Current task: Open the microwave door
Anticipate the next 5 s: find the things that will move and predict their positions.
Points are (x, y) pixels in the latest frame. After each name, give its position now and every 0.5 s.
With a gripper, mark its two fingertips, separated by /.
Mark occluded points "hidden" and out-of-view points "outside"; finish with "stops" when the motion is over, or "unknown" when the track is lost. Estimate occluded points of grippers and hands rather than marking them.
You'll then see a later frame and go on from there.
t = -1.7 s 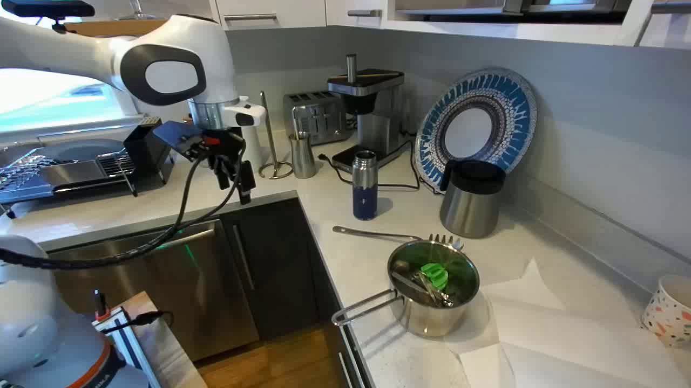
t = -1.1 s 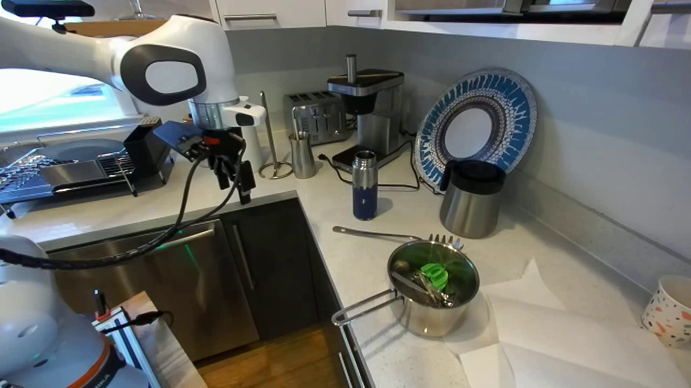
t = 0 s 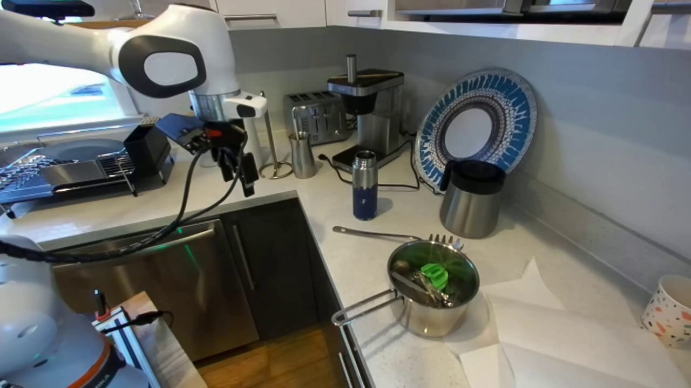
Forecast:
gripper: (250, 196)/(231, 182) (288, 135)/(268, 121) (332, 88)/(311, 70) (343, 75)/(321, 56) (374, 23)/outside outside outside outside outside outside outside

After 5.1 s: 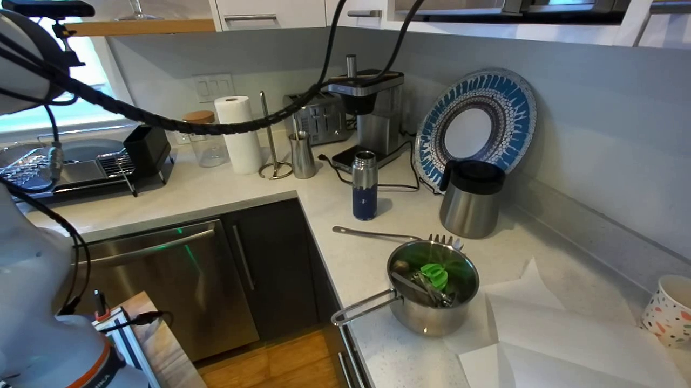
microwave door: (450, 5) (450, 5) (450, 5) (440, 5) (421, 6) (388, 7) (384, 7) (381, 8) (380, 8) (374, 8) (368, 8)

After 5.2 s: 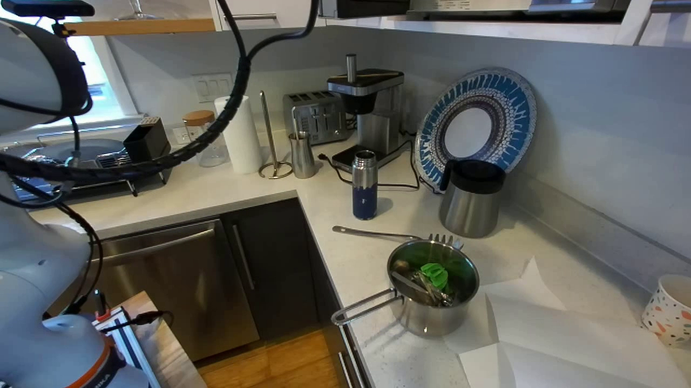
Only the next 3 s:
microwave door: (366, 8) (354, 8) (341, 8) (329, 8) stops

